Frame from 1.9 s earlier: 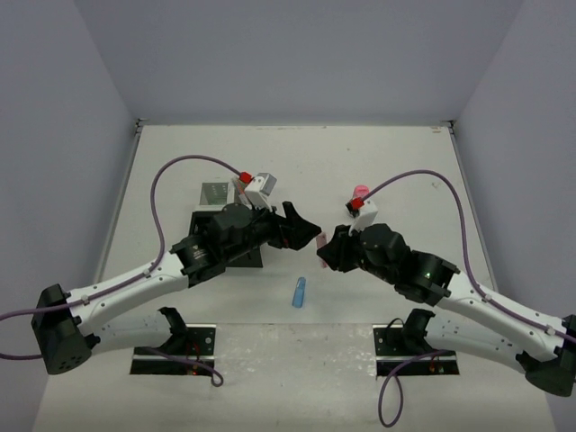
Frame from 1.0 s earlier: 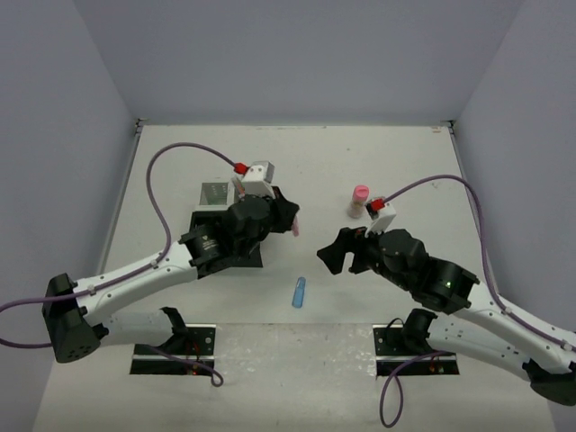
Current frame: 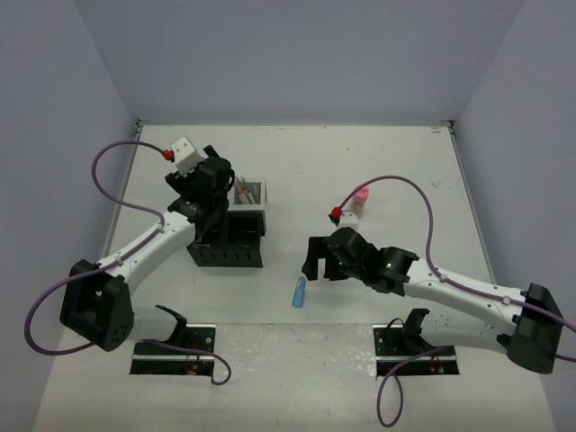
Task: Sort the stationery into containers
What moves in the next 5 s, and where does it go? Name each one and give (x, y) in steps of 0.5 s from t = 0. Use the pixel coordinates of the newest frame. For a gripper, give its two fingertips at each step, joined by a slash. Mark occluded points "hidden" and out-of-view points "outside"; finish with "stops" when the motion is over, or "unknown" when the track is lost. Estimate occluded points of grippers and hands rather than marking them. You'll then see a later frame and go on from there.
blue translucent stationery stick: (299, 293) (299, 293) hidden (306, 266) (319, 254) (326, 245) hidden hidden hidden hidden hidden
robot's left gripper: (187, 180)/(212, 163) (182, 180)/(211, 162) (176, 185)/(208, 171) (210, 189)/(239, 181) (297, 219)/(317, 222) (334, 242)/(335, 242) (268, 179)/(270, 179) (194, 167)/(196, 166) (191, 192)/(218, 175) (268, 136)/(303, 136) (347, 178)/(371, 192)
robot's right gripper: (304, 269)/(332, 266) (284, 280)/(309, 282) (296, 298)/(309, 300) (303, 293)/(307, 294) (318, 262)/(324, 261) (324, 255)/(330, 254) (331, 259)/(358, 255) (339, 268)/(365, 264) (352, 268)/(380, 268) (361, 264)/(392, 269) (375, 269)/(401, 275)

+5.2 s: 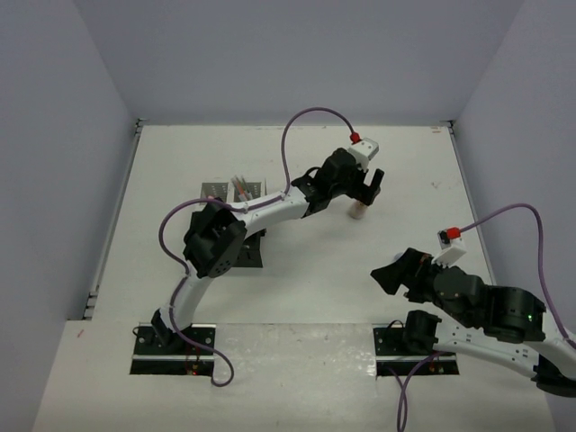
pink-capped bottle: (360, 203) (360, 203) (358, 202) (358, 202) (353, 193) (342, 177) hidden hidden (209, 237) hidden hidden
robot's left gripper: (353, 175)/(378, 190) (353, 174)/(377, 188) (355, 187)/(376, 201) (357, 192)/(367, 198) (356, 193)/(366, 199) (275, 152)/(292, 153) (187, 204)/(203, 200) (188, 215)/(203, 210) (191, 217)/(225, 207) (184, 204)/(220, 200) (188, 222)/(224, 223)
robot's right gripper: (373, 271)/(398, 276) (368, 272)/(393, 275) (366, 273)/(391, 275) (364, 272)/(389, 274) (363, 273)/(389, 274) (362, 273)/(388, 274) (355, 272)/(382, 273) (354, 273)/(380, 274) (356, 266)/(388, 272) (392, 236)/(419, 257) (391, 242)/(416, 261)

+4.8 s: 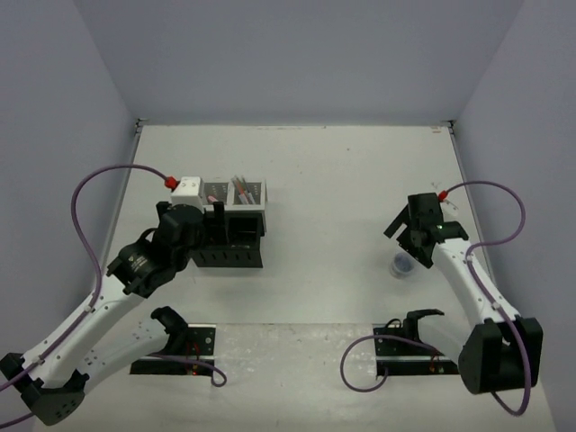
small clear round jar: (402, 265) (394, 263) (384, 269) (378, 271) (375, 271) (342, 254) (291, 225) (234, 220) (245, 230) (244, 238) (244, 240)
robot's left gripper: (188, 222)/(224, 222) (191, 223)/(226, 224) (191, 222)/(226, 223) (192, 223)/(227, 224) (192, 223)/(227, 224) (189, 222)/(224, 223) (159, 220)/(195, 213) (161, 220)/(197, 213) (161, 220)/(197, 213) (156, 220)/(192, 211) (135, 220)/(171, 205)
robot's right gripper: (393, 237)/(418, 257) (391, 252)/(406, 264) (382, 254)/(390, 259) (368, 254)/(392, 267) (366, 262)/(389, 273) (360, 267)/(378, 273) (286, 222)/(305, 223) (227, 217)/(247, 214) (238, 229)/(257, 224) (243, 223)/(275, 214) (399, 217)/(435, 220)

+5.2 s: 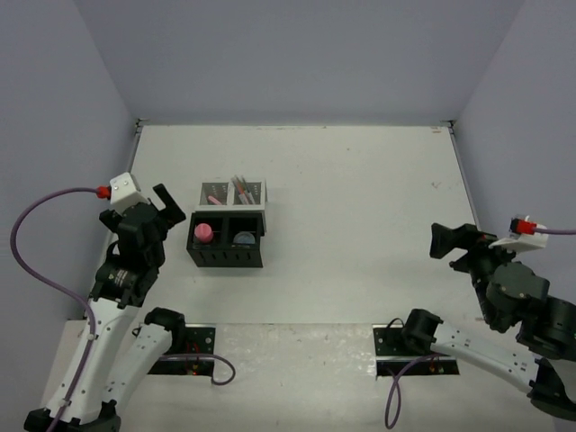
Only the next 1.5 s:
robot's left gripper: (134, 216)/(168, 199) (127, 213)/(160, 196) (122, 216)/(160, 205) (125, 219)/(164, 211)
robot's right gripper: (435, 222)/(471, 231) (421, 202)/(459, 214) (442, 215)/(481, 226) (426, 223)/(465, 230)

